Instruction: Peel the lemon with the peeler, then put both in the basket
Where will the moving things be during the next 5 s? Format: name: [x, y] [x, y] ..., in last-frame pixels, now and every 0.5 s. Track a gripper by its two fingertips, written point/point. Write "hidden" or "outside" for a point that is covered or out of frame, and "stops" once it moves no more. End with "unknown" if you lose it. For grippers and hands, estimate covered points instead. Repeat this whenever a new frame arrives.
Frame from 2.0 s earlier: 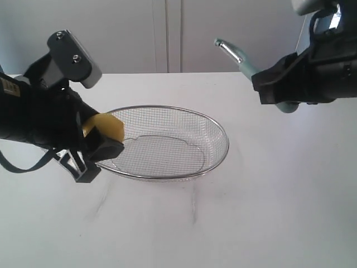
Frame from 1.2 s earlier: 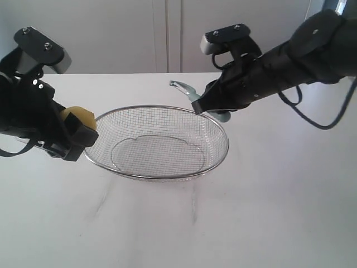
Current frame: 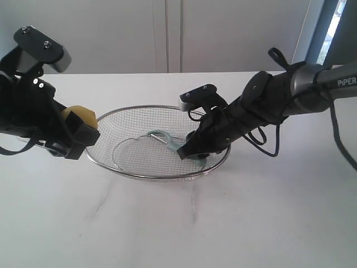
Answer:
yellow lemon: [80, 121] [80, 119] [81, 115] [106, 120] [131, 126] [135, 132] [138, 138] [135, 148] stops
oval wire mesh basket: [158, 143] [158, 143] [158, 143] [158, 143] [158, 143] [158, 142] [158, 142] [153, 146] stops
robot's left gripper: [56, 72]/[90, 89] [56, 71]/[90, 88] [56, 65]/[91, 82] [90, 23]/[124, 36] [127, 87]/[154, 98] [131, 98]/[156, 109] [128, 101]/[157, 114] [124, 127]/[147, 138] [119, 54]/[127, 57] [23, 97]/[25, 98] outside
robot's right gripper: [188, 153]/[202, 146] [184, 112]/[193, 106] [277, 102]/[277, 102] [279, 105]/[279, 105] [279, 104]/[279, 104] [279, 104]/[279, 104] [278, 101]/[278, 101] [278, 101]/[278, 101] [278, 101]/[278, 101] [278, 101]/[278, 101] [269, 78]/[269, 78]

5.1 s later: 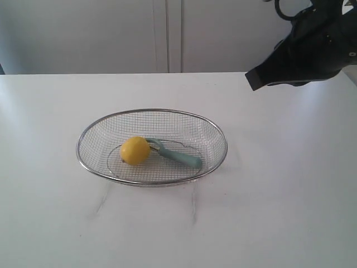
robot's right gripper: [268, 77]/[269, 77] [268, 76]/[268, 76] [268, 76]/[268, 76] [268, 76]/[268, 76] [268, 76]/[268, 76] [268, 76]/[268, 76] [268, 76]/[268, 76] [271, 71]/[271, 71] outside outside outside

